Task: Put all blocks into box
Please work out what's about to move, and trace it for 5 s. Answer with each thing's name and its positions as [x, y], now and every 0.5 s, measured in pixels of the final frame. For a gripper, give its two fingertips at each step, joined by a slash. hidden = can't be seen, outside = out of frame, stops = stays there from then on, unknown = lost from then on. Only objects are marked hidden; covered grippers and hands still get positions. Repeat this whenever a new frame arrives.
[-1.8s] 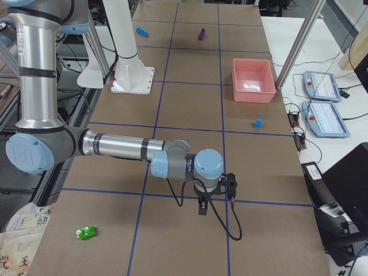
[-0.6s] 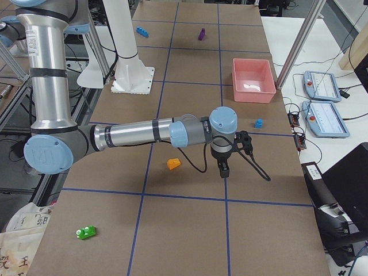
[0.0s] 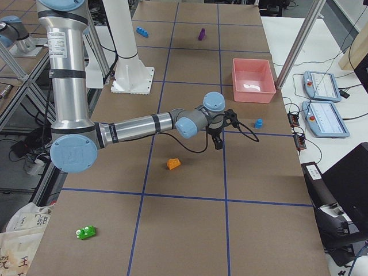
orange block: [174, 164] [174, 164] [174, 164] [174, 164] [174, 164] [180, 154] [187, 143] [205, 122] [224, 100] [242, 79] [252, 70]
robot's left gripper: outside outside outside outside outside outside [213, 2]/[211, 6] [207, 4]/[209, 8] [205, 7]/[210, 11] [203, 16]/[210, 19] [200, 25]/[208, 27]
robot's right gripper: [211, 134]/[218, 148] [191, 140]/[197, 154] [176, 150]/[182, 164] [171, 156]/[177, 169] [171, 160]/[174, 167] [171, 155]/[173, 160] [183, 141]/[184, 147] [209, 118]/[210, 124] [227, 90]/[227, 96] [240, 78]/[240, 83] [250, 68]/[250, 73]

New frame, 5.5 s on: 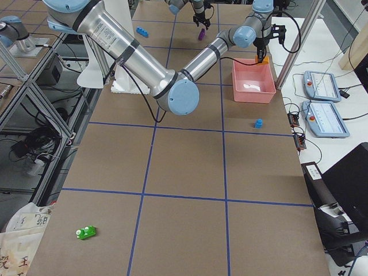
orange block: [262, 60] [268, 59] [271, 58] [269, 61] [264, 68] [257, 76] [251, 82] [248, 86] [247, 88] [247, 88] hidden
purple block: [202, 34] [202, 34] [201, 34] [201, 34] [207, 32] [213, 29] [218, 27] hidden hidden [252, 53] [252, 64]
robot's left gripper: [198, 27]/[206, 30] [197, 30]/[206, 33] [199, 32]/[205, 34] [200, 33]/[203, 34] [203, 31]/[206, 32] [213, 27]/[216, 28] [223, 25]/[226, 26] [233, 26]/[237, 27] [246, 39]/[251, 39] [251, 53]/[255, 53] [249, 61]/[253, 61]
robot's right gripper: [260, 58]/[260, 63] [267, 55]/[267, 60] [269, 57]/[269, 61] [268, 58]/[268, 62] [263, 64]/[264, 68] [254, 76]/[255, 79] [248, 79]/[249, 84] [255, 67]/[255, 78] [262, 71]/[264, 81] [263, 92]/[267, 103] [258, 107]/[262, 118]

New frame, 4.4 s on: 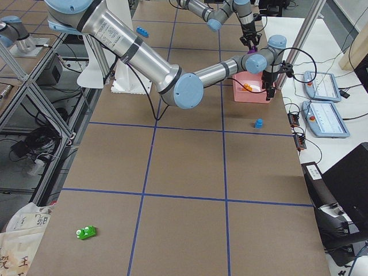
purple block: [252, 51] [252, 63] [252, 75] [252, 81] [252, 81] [252, 81] hidden hidden [252, 81] stops
small blue block: [259, 123] [259, 123] [259, 123] [259, 123] [258, 124] [258, 124] [263, 118] [264, 104] [264, 85] [261, 73] hidden
robot's left gripper: [251, 52]/[255, 51] [249, 61]/[253, 61] [248, 63]/[253, 64] [244, 63]/[254, 65] [242, 62]/[253, 64] [234, 51]/[243, 55] [214, 32]/[222, 36] [203, 22]/[208, 29] [194, 17]/[196, 25] [185, 16]/[185, 23] [175, 16]/[173, 23]
robot's right gripper: [263, 89]/[267, 100] [258, 106]/[262, 117] [254, 113]/[258, 123] [255, 119]/[260, 129] [257, 119]/[261, 127] [258, 122]/[260, 126] [261, 118]/[263, 122] [266, 103]/[267, 108] [264, 82]/[266, 86] [262, 69]/[262, 73] [258, 71]/[258, 75]

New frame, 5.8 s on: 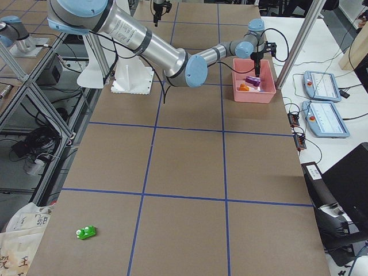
robot's left gripper: [160, 21]/[156, 27] [154, 26]/[150, 32] [153, 28]/[149, 33] [151, 28]/[147, 33] [151, 28]/[146, 33] [150, 28]/[146, 33] [150, 28]/[145, 33] [148, 29]/[144, 34] [147, 31]/[145, 33] stops
robot's right gripper: [257, 69]/[257, 77] [256, 62]/[256, 72] [245, 65]/[245, 74] [232, 69]/[234, 78] [229, 75]/[231, 84] [228, 77]/[231, 86] [224, 90]/[229, 100] [224, 104]/[230, 115] [224, 105]/[231, 117] stops

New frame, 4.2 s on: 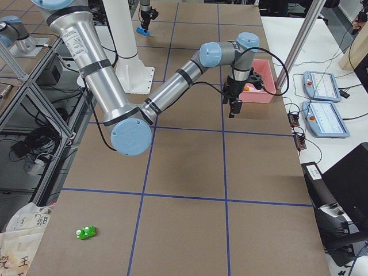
long blue block: [143, 32] [142, 32] [141, 33] [141, 35] [144, 39] [157, 41] [173, 43] [191, 44] [212, 45] [237, 47] [263, 49]
robot's left gripper: [146, 32]/[145, 33] [146, 32]/[145, 34] [144, 32]/[143, 34] [146, 35]/[145, 35] [149, 37]/[149, 38] [158, 39]/[159, 39] [177, 41]/[177, 41] [193, 39]/[194, 38] [214, 41]/[216, 39] [238, 41]/[240, 40] [264, 43]/[267, 41]
robot's right gripper: [225, 105]/[231, 117] [226, 106]/[232, 119] [225, 107]/[232, 120] [222, 118]/[229, 132] [206, 139]/[213, 155] [188, 157]/[195, 175] [173, 168]/[179, 186] [161, 170]/[165, 189] [146, 178]/[149, 197] [131, 192]/[135, 211] [115, 201]/[118, 221]

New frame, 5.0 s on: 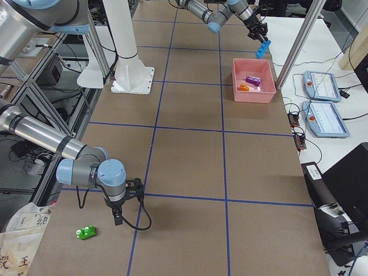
long blue block: [263, 49] [269, 51] [261, 63] [260, 71] [260, 76] stops
green block: [86, 232] [86, 232] [86, 232] [86, 232] [86, 232] [86, 232] [86, 233] [98, 221] [111, 208] [143, 181] [185, 149]
robot's left gripper: [263, 43]/[267, 42] [270, 44]/[273, 43] [260, 58]/[264, 56] [254, 60]/[264, 58] [255, 59]/[266, 56] [255, 58]/[266, 55] [255, 58]/[266, 55] [255, 58]/[265, 54] [253, 58]/[264, 54] [248, 52]/[260, 50] [240, 41]/[249, 43]
robot's right gripper: [116, 201]/[118, 221] [102, 211]/[104, 231] [97, 216]/[99, 236] [91, 222]/[94, 243] [86, 226]/[88, 247] [85, 222]/[87, 243] [88, 227]/[88, 238] [93, 223]/[94, 230] [105, 206]/[107, 213] [146, 182]/[148, 190] [199, 152]/[201, 159]

